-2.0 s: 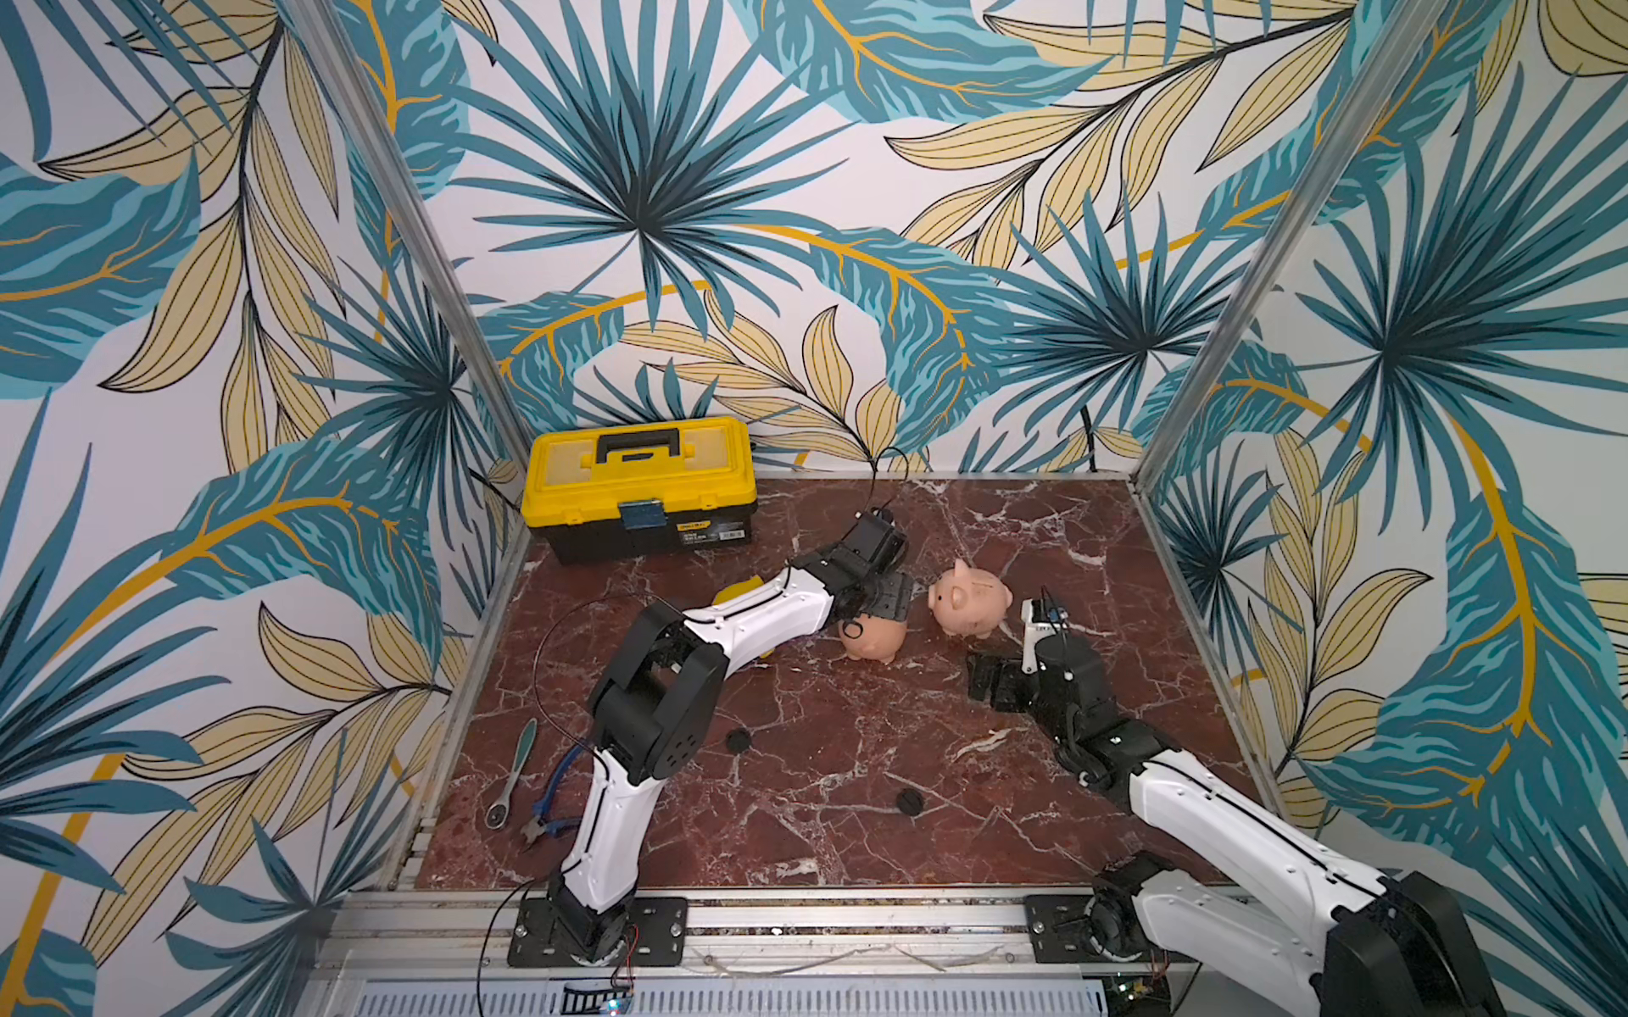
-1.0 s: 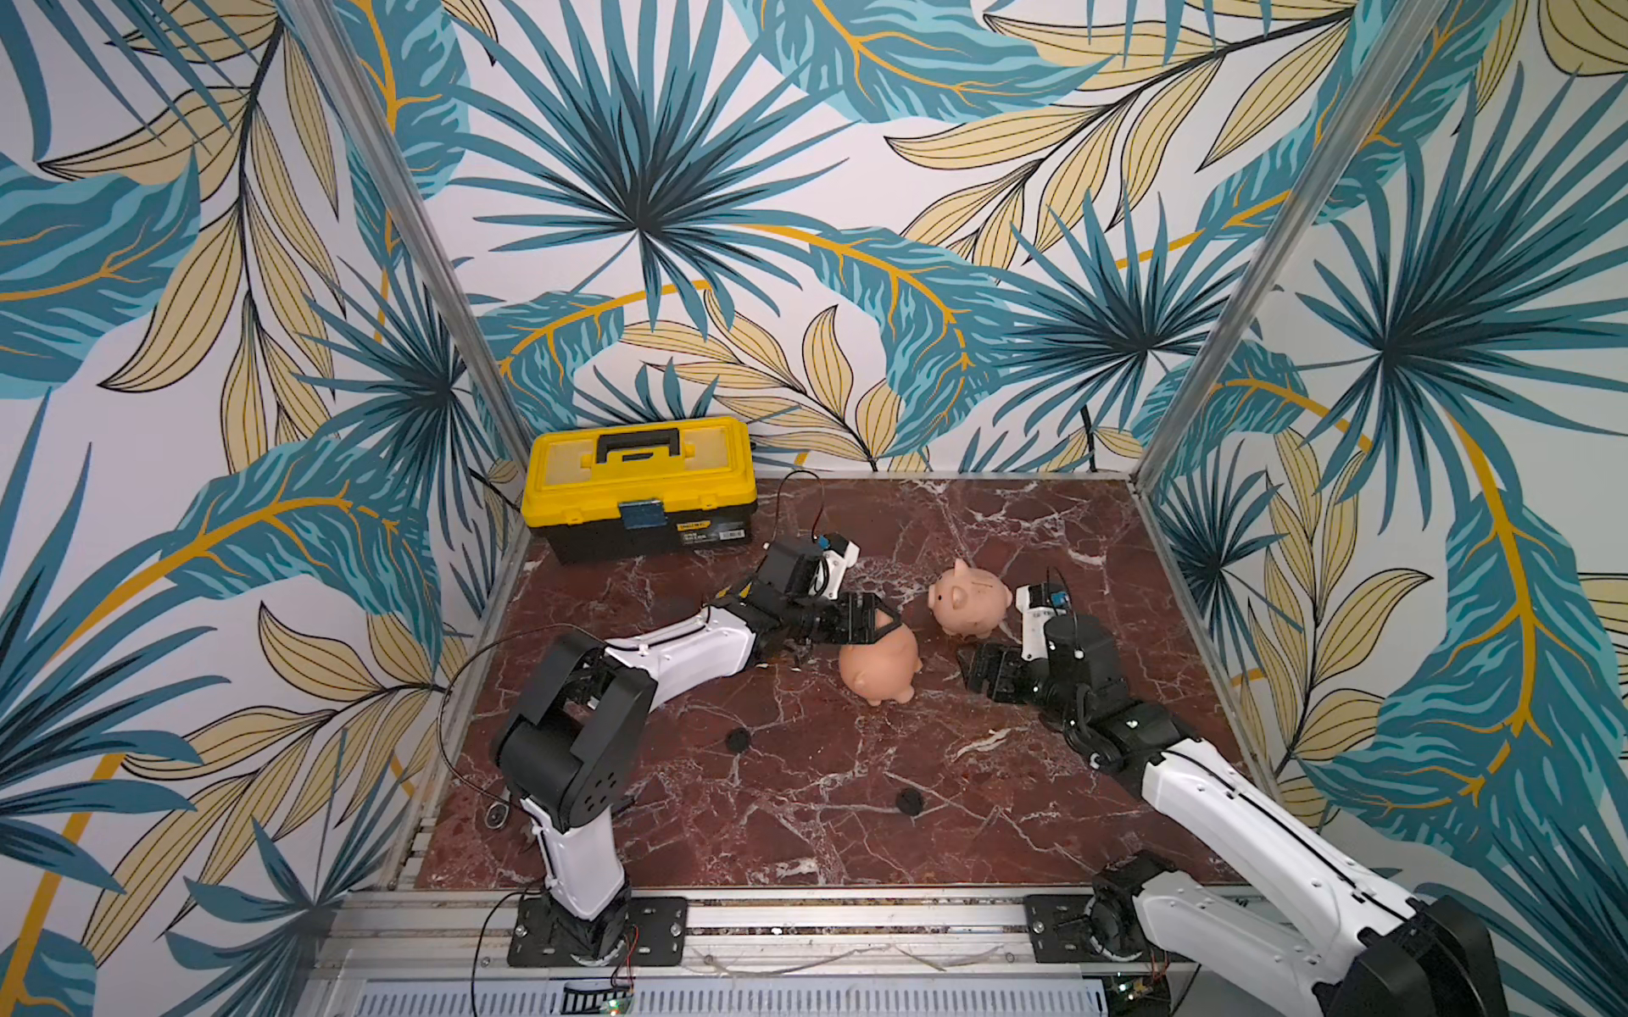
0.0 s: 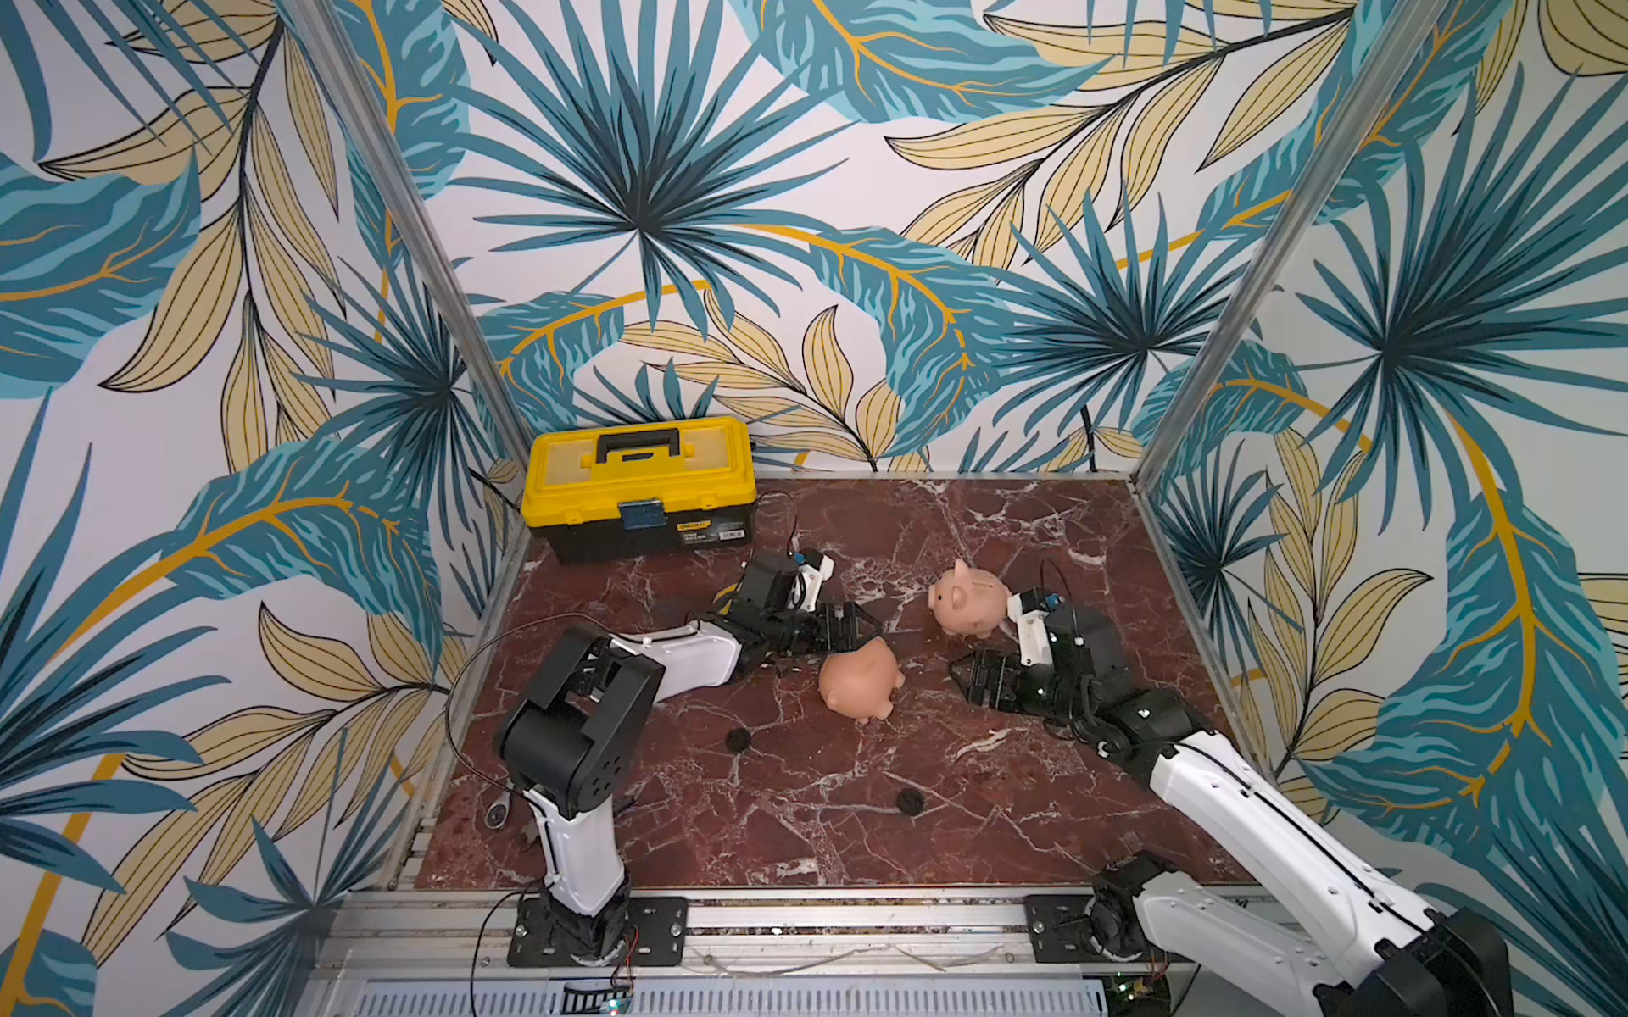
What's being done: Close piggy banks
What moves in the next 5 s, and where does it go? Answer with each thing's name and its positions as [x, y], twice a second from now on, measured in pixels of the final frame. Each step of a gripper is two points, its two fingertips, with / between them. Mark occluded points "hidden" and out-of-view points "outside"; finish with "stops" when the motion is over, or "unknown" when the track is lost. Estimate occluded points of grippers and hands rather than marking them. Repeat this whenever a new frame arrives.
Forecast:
robot's left gripper: [839, 634]/[879, 627] [824, 630]/[867, 623] [802, 613]/[849, 607] [672, 593]/[732, 572] [612, 621]/[679, 593] [592, 623]/[661, 595] stops
robot's right gripper: [949, 667]/[995, 672] [948, 665]/[992, 673] [928, 649]/[976, 660] [833, 642]/[886, 647] [746, 680]/[794, 674] [720, 709]/[754, 701] [728, 727]/[746, 721] [729, 738]/[742, 733] [729, 742]/[744, 737] [718, 739]/[730, 735] [728, 748]/[738, 744]

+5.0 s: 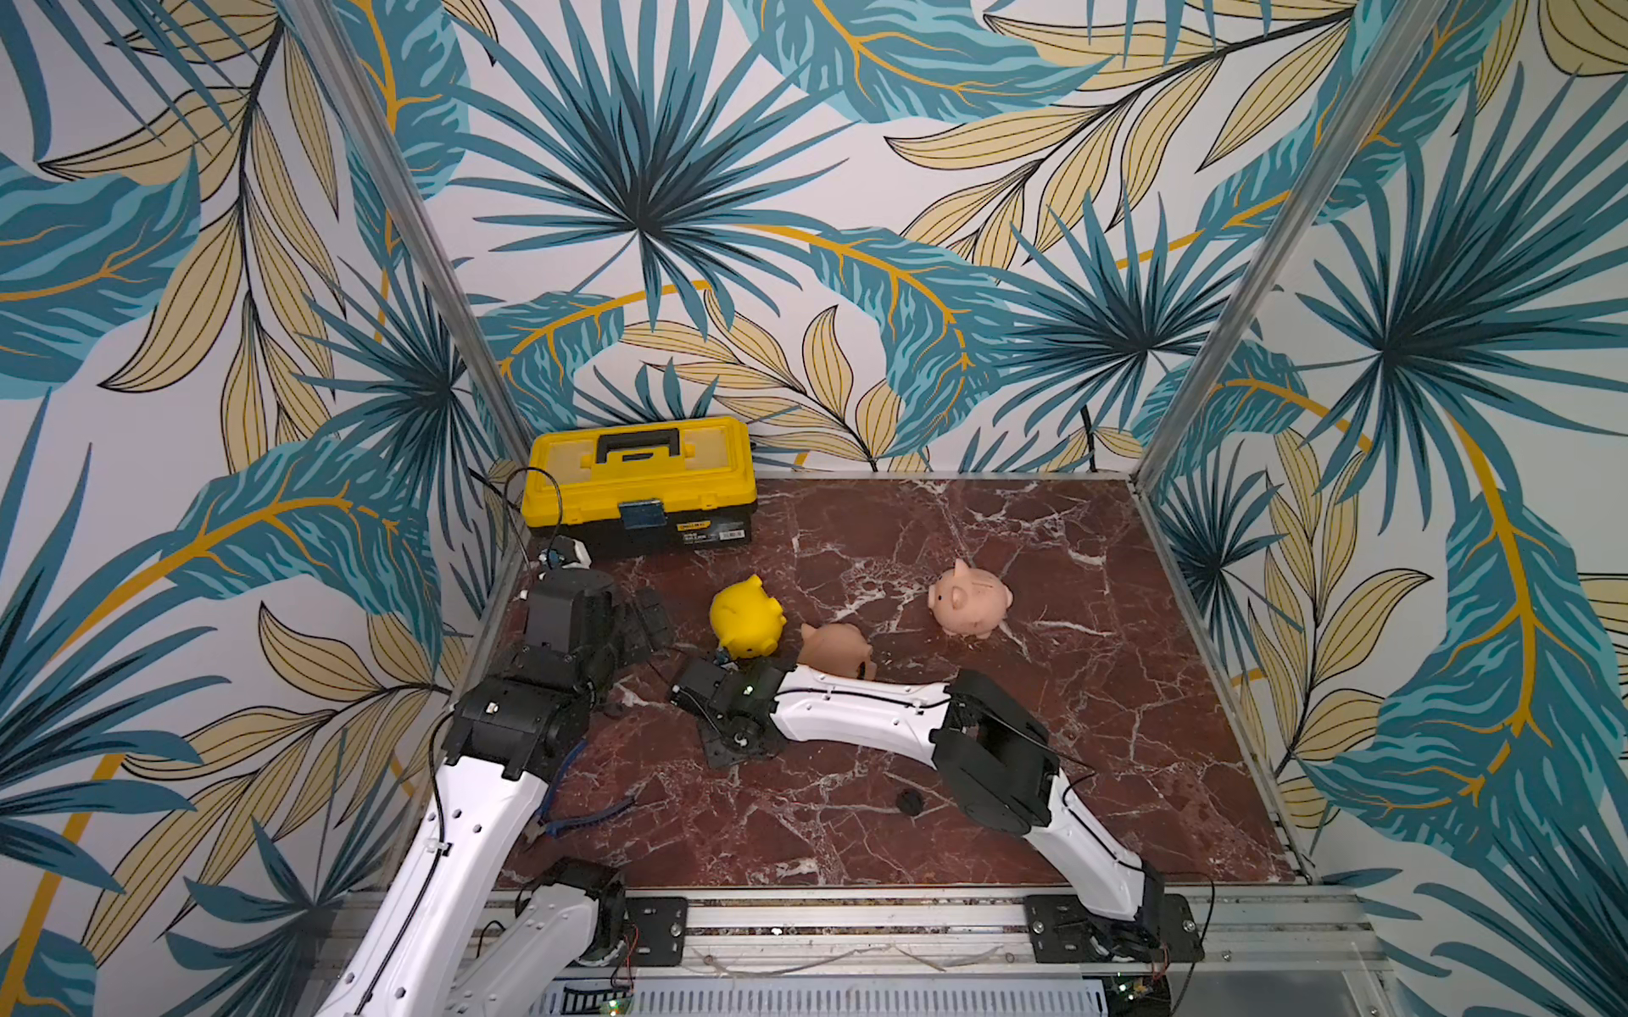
robot's left gripper: [587, 629]/[658, 601] [583, 628]/[655, 601] [583, 627]/[654, 601] [584, 627]/[655, 601] [621, 629]/[689, 609] [732, 630]/[792, 631] [794, 644]/[848, 650] [806, 648]/[857, 655] stops
robot's right gripper: [728, 748]/[738, 744] [751, 746]/[758, 743] [799, 763]/[807, 760] [802, 764]/[807, 762] [813, 761]/[813, 761] [845, 725]/[845, 725] [894, 701]/[894, 701] [896, 685]/[896, 685] stops

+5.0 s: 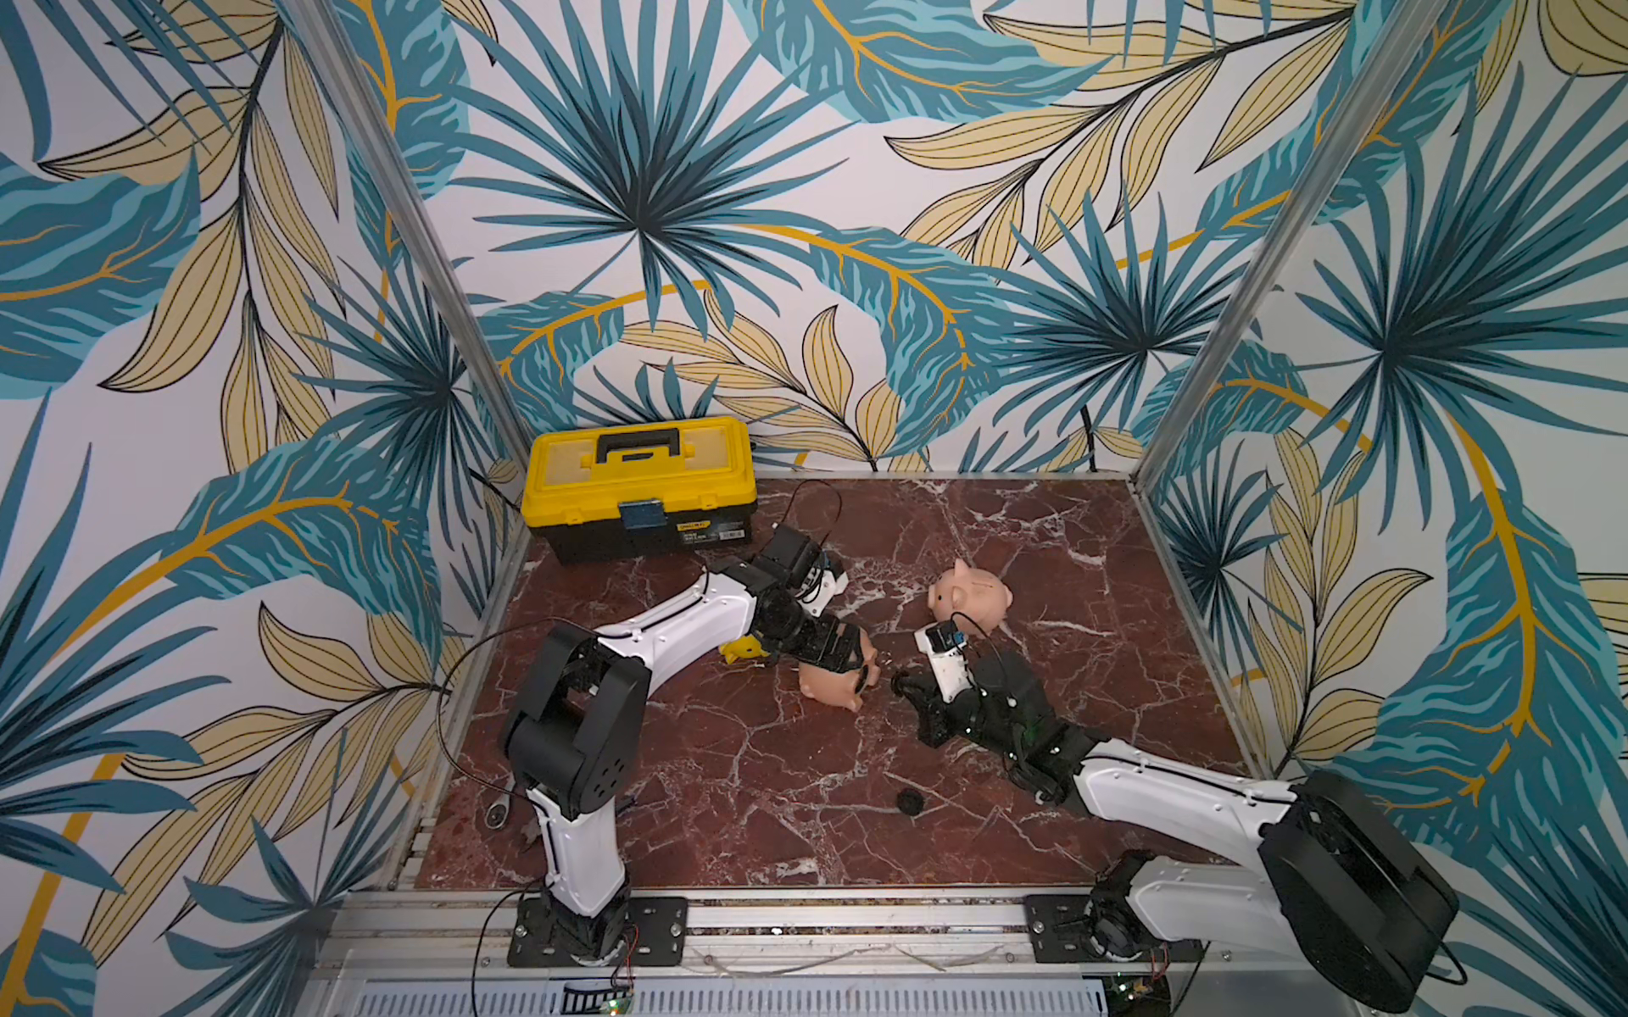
robot's right gripper: [901, 684]/[901, 684] [897, 682]/[898, 682] [887, 683]/[887, 683] [882, 678]/[882, 678] [878, 685]/[878, 684] [877, 686]/[877, 686] [875, 684]/[876, 684] [875, 682]/[875, 682] [872, 680]/[872, 680] stops

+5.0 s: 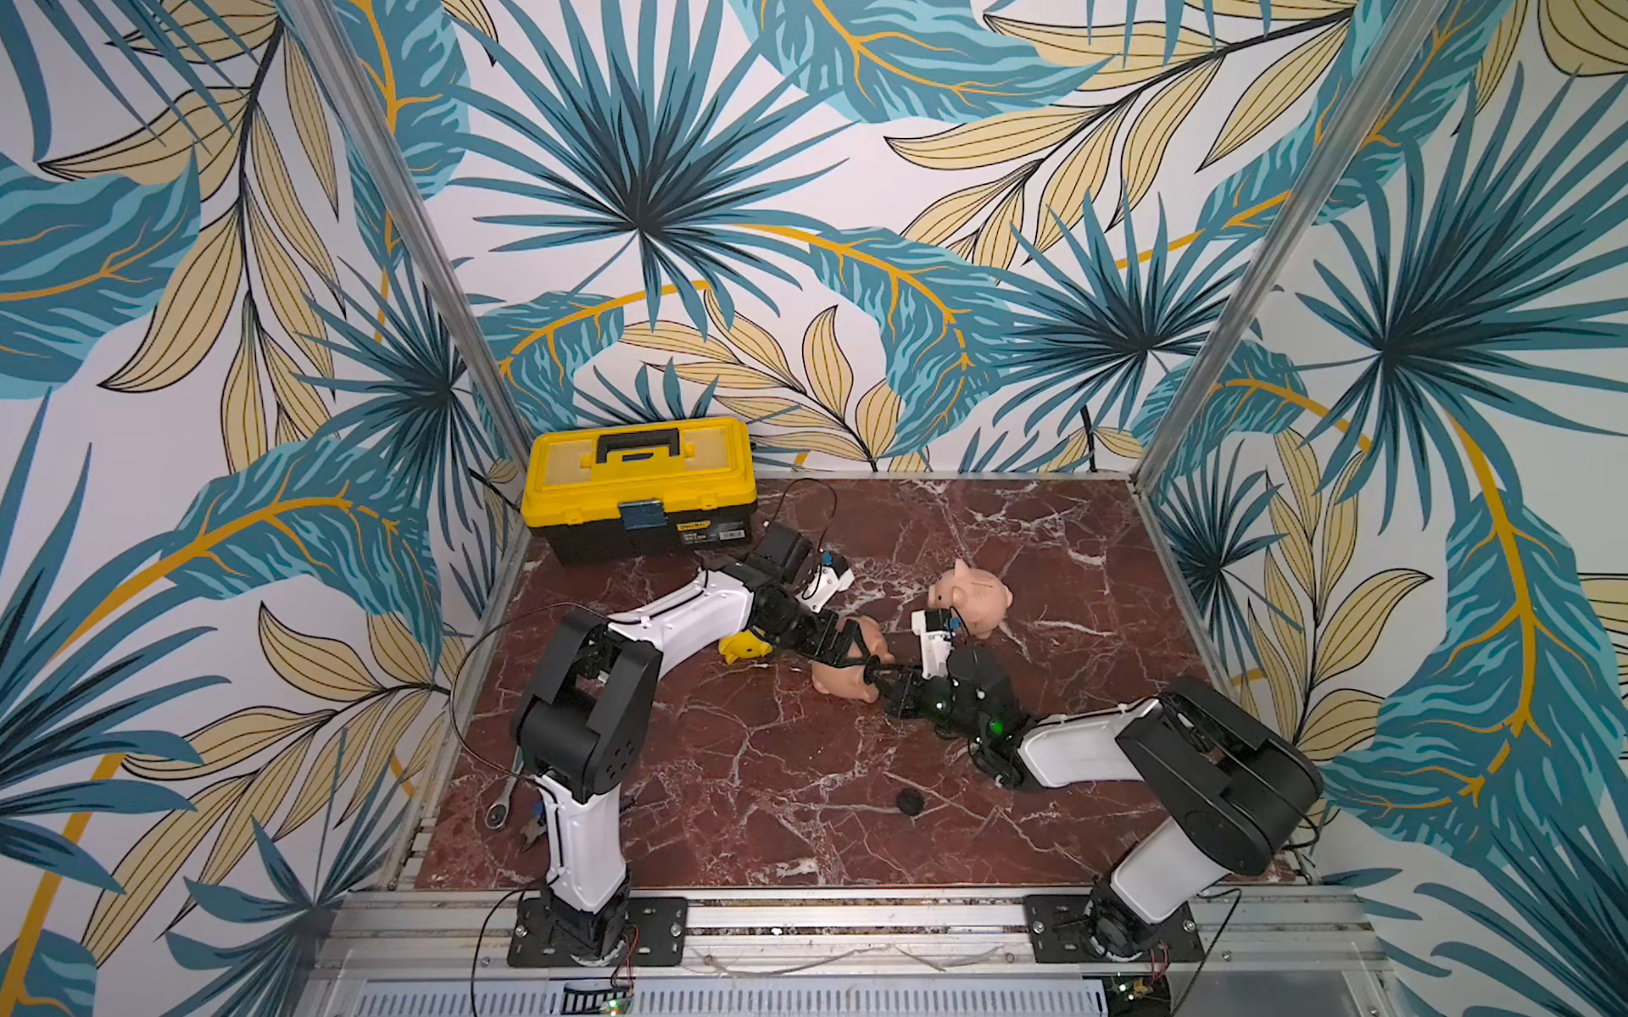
salmon pink piggy bank: [850, 659] [847, 656] [847, 653] [847, 651] [847, 645] [842, 626] [839, 600] [839, 591] stops
round black plug: [870, 671] [870, 669] [870, 666] [870, 663] [870, 652] [872, 633] hidden hidden [867, 595] hidden [867, 595]
robot's left gripper: [826, 649]/[869, 661] [825, 647]/[867, 659] [824, 646]/[866, 658] [823, 644]/[865, 656] [822, 640]/[868, 649] [812, 619]/[863, 621] [810, 593]/[864, 592] [807, 581]/[862, 579] [823, 546]/[881, 552] [880, 549]/[932, 574] [941, 544]/[970, 585]
robot's right gripper: [869, 669]/[869, 669] [868, 666]/[868, 667] [867, 665]/[867, 665] [867, 664]/[867, 665] [868, 655]/[878, 662] [888, 653]/[903, 659] [904, 658]/[922, 662] [907, 661]/[927, 665] [950, 641]/[980, 645] [1013, 622]/[1048, 630] [1019, 637]/[1052, 647]

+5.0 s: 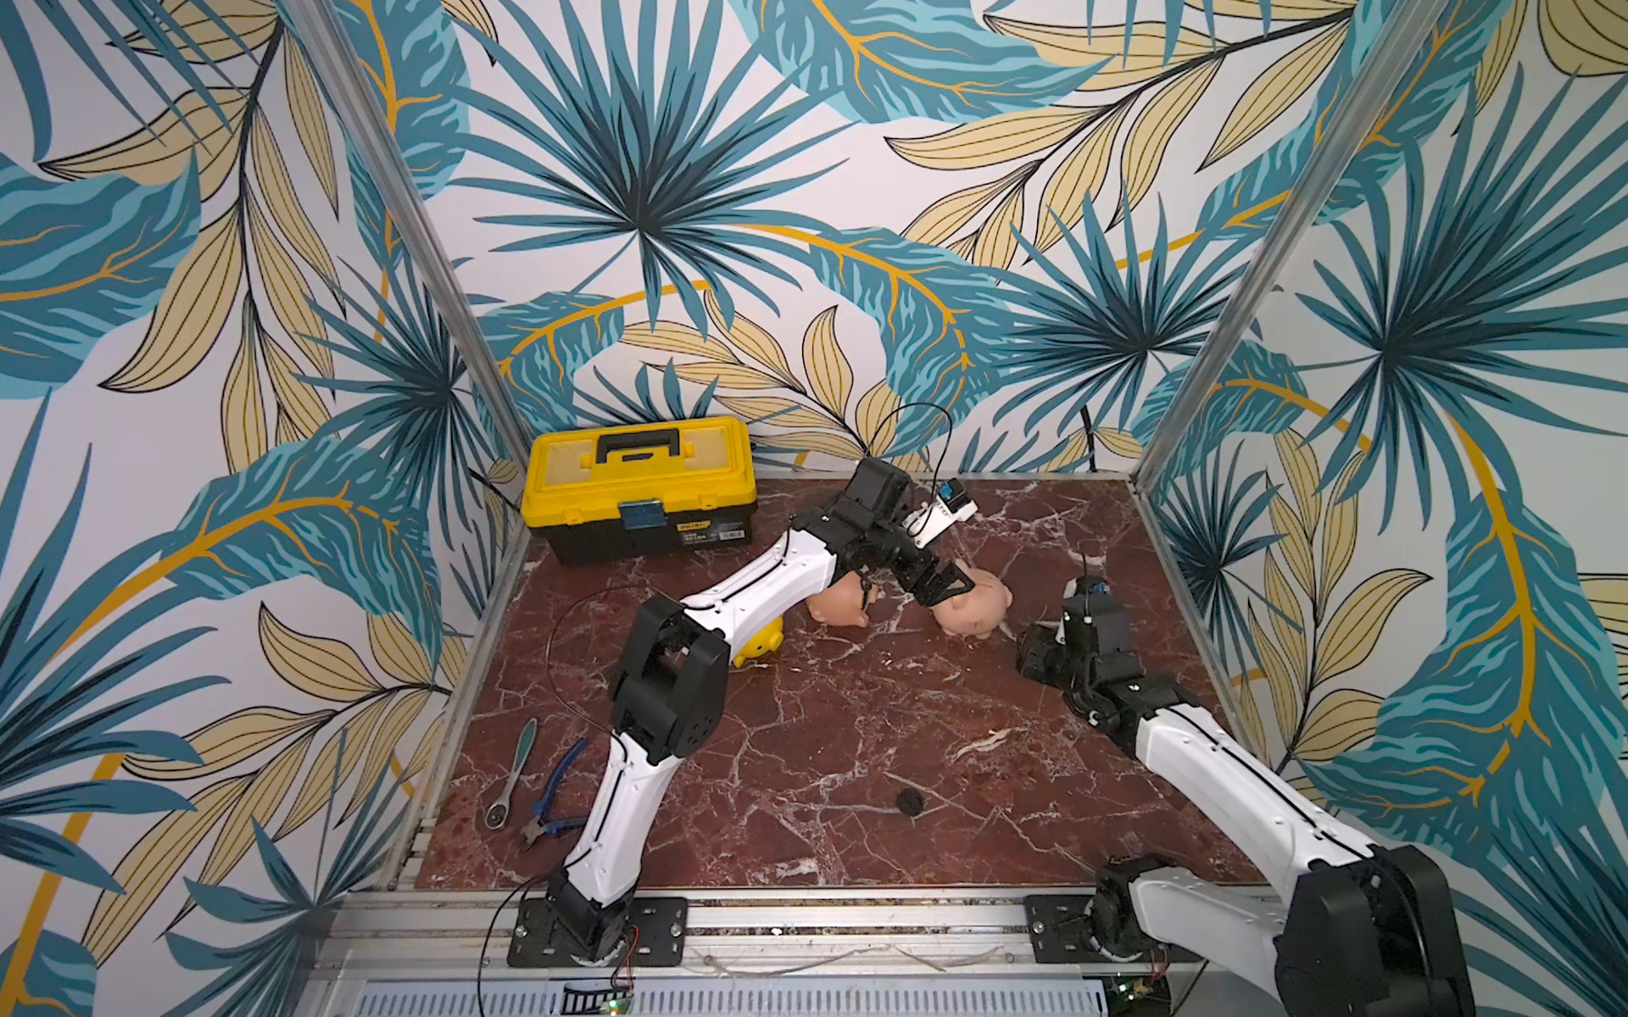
pale pink piggy bank: [969, 600] [972, 603] [976, 613] [981, 624] [984, 633] [985, 634] [986, 637] [984, 642] [981, 648] [979, 653] [964, 672]
robot's left gripper: [941, 544]/[970, 585] [964, 557]/[980, 601] [973, 568]/[984, 614] [984, 591]/[992, 641] [989, 595]/[998, 649] [978, 588]/[988, 640] [975, 599]/[981, 647] [985, 607]/[990, 657] [987, 616]/[996, 668] [977, 622]/[991, 667] [958, 638]/[981, 671]

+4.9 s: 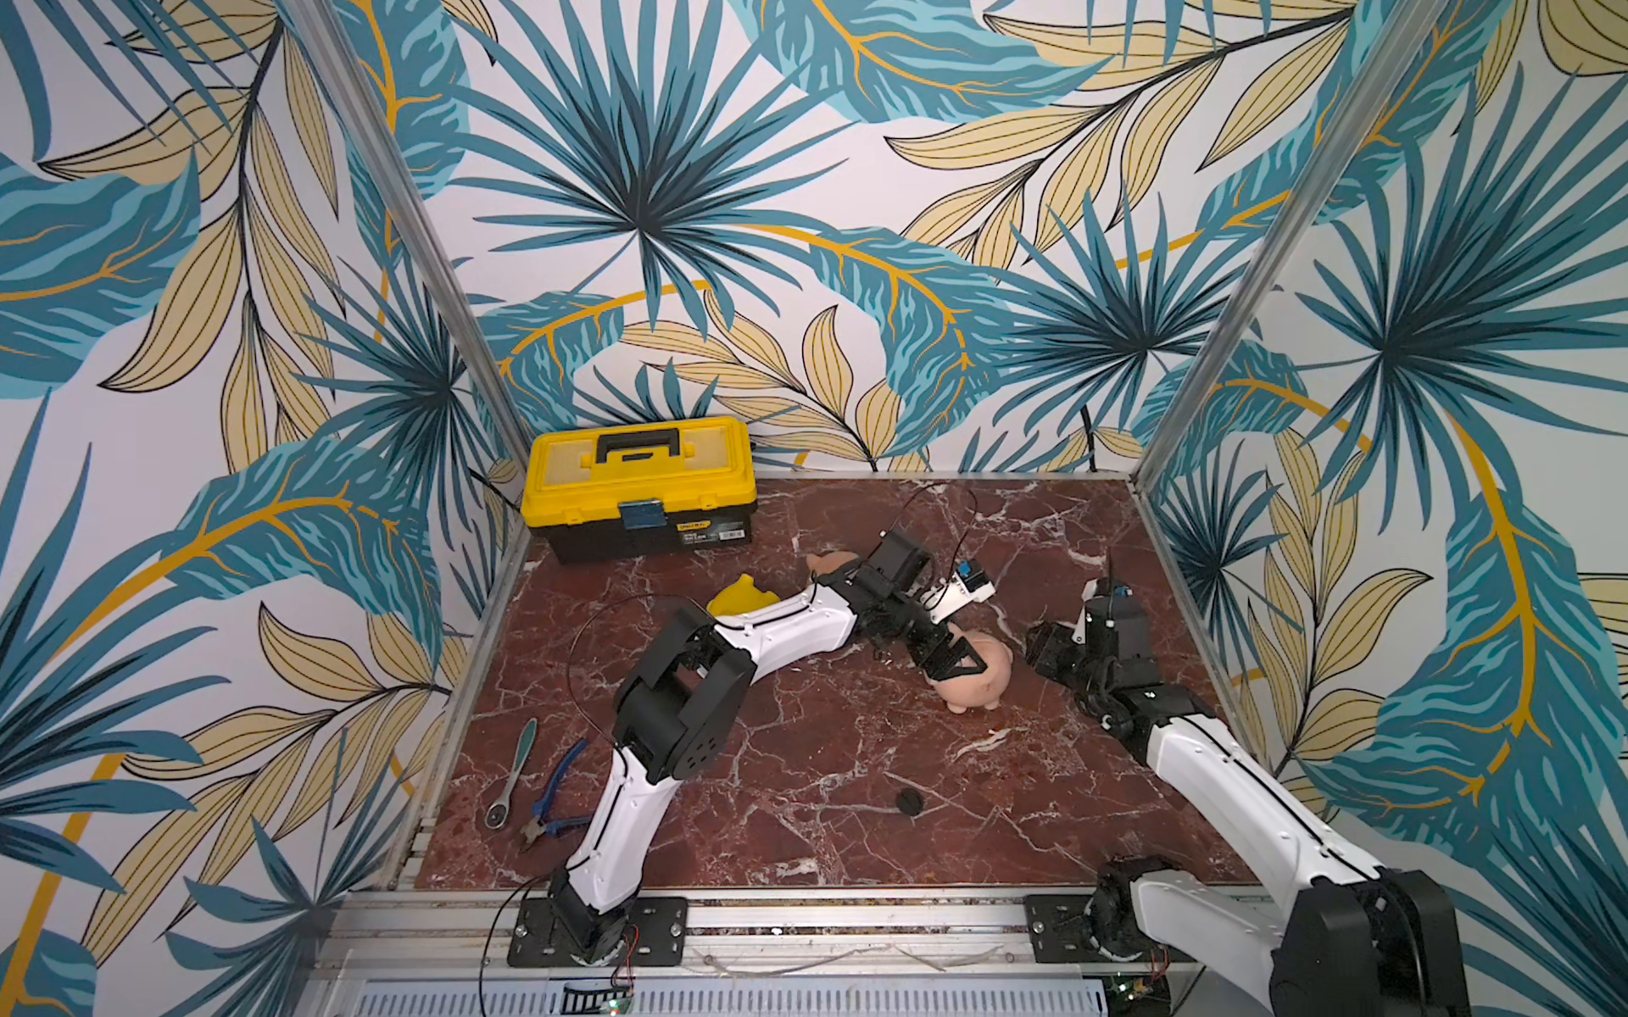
pale pink piggy bank: [969, 669] [944, 684] [900, 694] [874, 691] [847, 689] [822, 693] [837, 712] [842, 717] [842, 717] [846, 712] [844, 704]
robot's left gripper: [962, 634]/[984, 668] [931, 648]/[963, 672] [873, 665]/[913, 673] [835, 682]/[884, 684] [812, 678]/[863, 679] [783, 683]/[839, 690] [790, 679]/[848, 693] [803, 680]/[863, 707] [808, 701]/[864, 737] [818, 701]/[866, 728] [801, 705]/[846, 709]
robot's right gripper: [1029, 632]/[1060, 645] [1017, 643]/[1046, 656] [995, 667]/[1023, 681] [949, 702]/[978, 711] [927, 725]/[959, 731] stops

